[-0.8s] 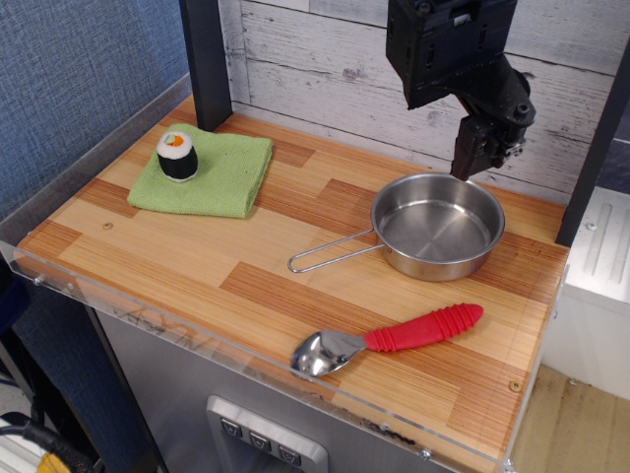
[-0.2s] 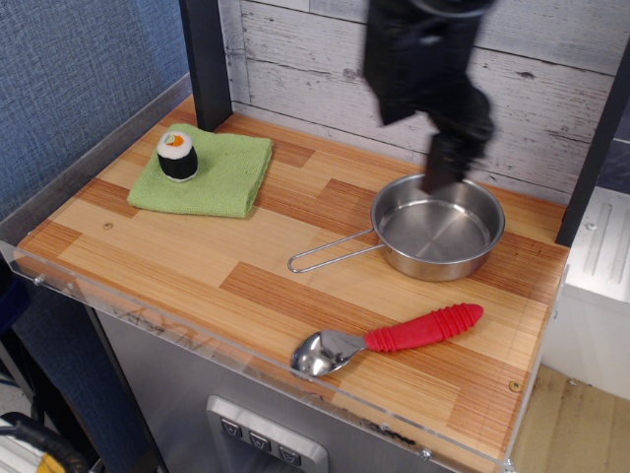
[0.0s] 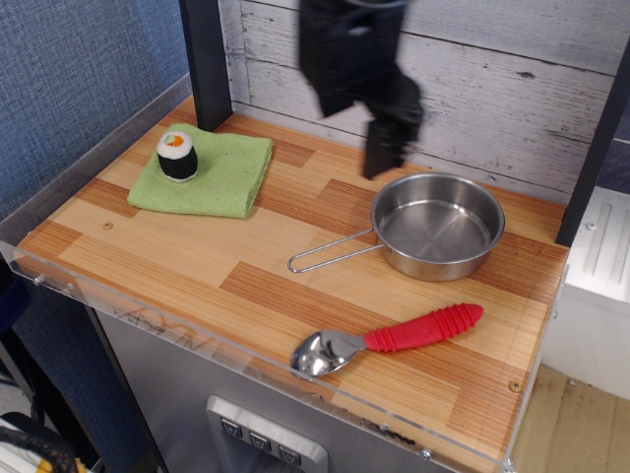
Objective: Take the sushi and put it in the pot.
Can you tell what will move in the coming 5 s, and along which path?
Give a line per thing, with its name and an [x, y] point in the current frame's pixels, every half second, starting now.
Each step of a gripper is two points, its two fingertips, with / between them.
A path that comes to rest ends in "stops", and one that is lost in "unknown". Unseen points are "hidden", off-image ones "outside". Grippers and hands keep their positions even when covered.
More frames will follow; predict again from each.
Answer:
sushi roll: [177, 157] [177, 157] [177, 157] [177, 157] [177, 157] [177, 157] [177, 158] [204, 133] [231, 108] [294, 93] [403, 93]
green cloth: [203, 172] [203, 172] [203, 172] [202, 172] [200, 172] [197, 171] [195, 170] [210, 177] [224, 183] [230, 185] [230, 185]
black robot gripper: [330, 114]/[370, 177] [225, 119]/[270, 170] [144, 137]/[194, 176] [124, 138]/[172, 168] [136, 149]/[178, 173] [148, 160]/[184, 179] [160, 171]/[190, 184] [187, 146]/[217, 161] [214, 121]/[245, 137] [275, 107]/[307, 124] [380, 106]/[412, 125]

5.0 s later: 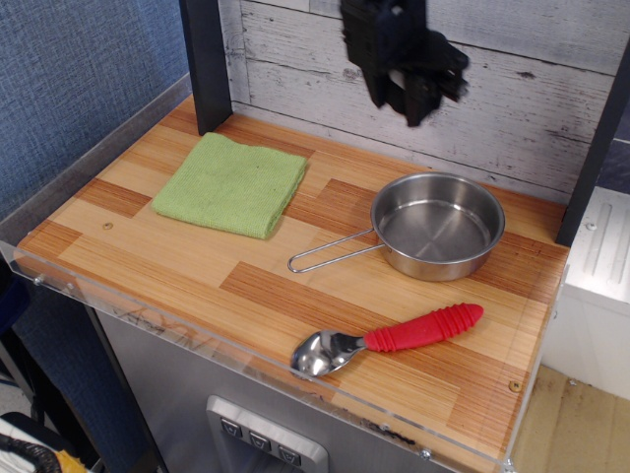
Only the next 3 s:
sushi roll: [403, 93] [440, 144] [456, 192] [439, 217] [425, 226] [417, 229] [417, 229]
black robot gripper: [380, 106]/[412, 125] [418, 158]/[450, 178] [433, 204]/[464, 225] [417, 227]/[446, 249] [402, 229]/[439, 257] [388, 217]/[440, 256] [387, 217]/[439, 257]

